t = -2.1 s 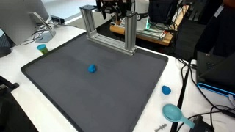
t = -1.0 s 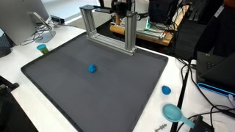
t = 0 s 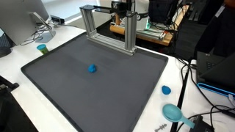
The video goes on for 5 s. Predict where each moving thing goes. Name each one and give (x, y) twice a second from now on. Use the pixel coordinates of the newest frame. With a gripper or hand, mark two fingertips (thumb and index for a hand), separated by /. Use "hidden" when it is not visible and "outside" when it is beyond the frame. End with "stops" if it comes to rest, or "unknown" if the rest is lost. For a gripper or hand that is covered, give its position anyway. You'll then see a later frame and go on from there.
gripper: outside outside outside (110, 1)/(122, 4) (110, 4)/(121, 7) (110, 5)/(121, 7) (109, 5)/(121, 7) (110, 5)/(122, 7) stops

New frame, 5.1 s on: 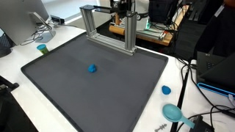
wooden roller with black grip block: (117, 20) (117, 20) (117, 20) (117, 20) (117, 20) (117, 20) (117, 20) (117, 19) (116, 19) (110, 20) (102, 29)
human hand on the right: outside (0, 46)/(3, 47) (1, 47)/(7, 49) (1, 47)/(7, 49) (1, 47)/(8, 49) (1, 47)/(8, 49) stops
gripper: (112, 6)/(121, 8) (113, 7)/(120, 8) (113, 7)/(120, 8) (113, 7)/(120, 8) (111, 6)/(121, 8) (112, 8)/(120, 9) (111, 7)/(120, 9) (114, 7)/(120, 8) (112, 7)/(118, 8) (106, 5)/(112, 7) (94, 14)/(100, 17)

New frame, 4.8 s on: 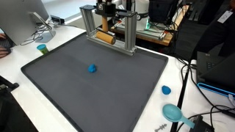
wooden roller with black grip block: (105, 24) (96, 35) (91, 41) (89, 46) (89, 49) (89, 52) (89, 53) (89, 55) (89, 56) (89, 57) (89, 58)
gripper: (100, 9)/(107, 11) (89, 21)/(94, 24) (86, 27)/(91, 29) (83, 33)/(88, 35) (83, 37)/(88, 40) (84, 40)/(90, 42) (85, 43)/(91, 45) (83, 45)/(90, 47) (83, 45)/(90, 47) (84, 47)/(90, 49) (83, 48)/(89, 50)

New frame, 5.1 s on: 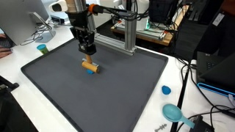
wooden roller with black grip block: (89, 58) (88, 59) (88, 60) (88, 60) (87, 61) (87, 62) (86, 63) (78, 64) (85, 57) (88, 59) (88, 60)
gripper: (83, 48)/(89, 50) (83, 48)/(89, 51) (83, 49)/(88, 51) (83, 50)/(88, 52) (83, 50)/(87, 53) (82, 51)/(86, 54) (81, 52)/(85, 55) (74, 52)/(77, 55) (80, 43)/(87, 45) (82, 48)/(89, 50) (83, 50)/(89, 52)

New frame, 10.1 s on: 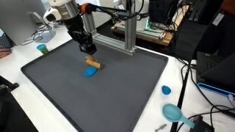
wooden roller with black grip block: (91, 56) (87, 48) (90, 45) (89, 45) (86, 46) (86, 48) (88, 51) (89, 54) (89, 59) stops
gripper: (84, 47)/(90, 49) (79, 38)/(87, 38) (83, 35)/(92, 34) (86, 35)/(94, 33) (79, 36)/(87, 32) (77, 38)/(85, 35) (79, 41)/(85, 36) (84, 46)/(89, 41) (83, 51)/(88, 46) stops

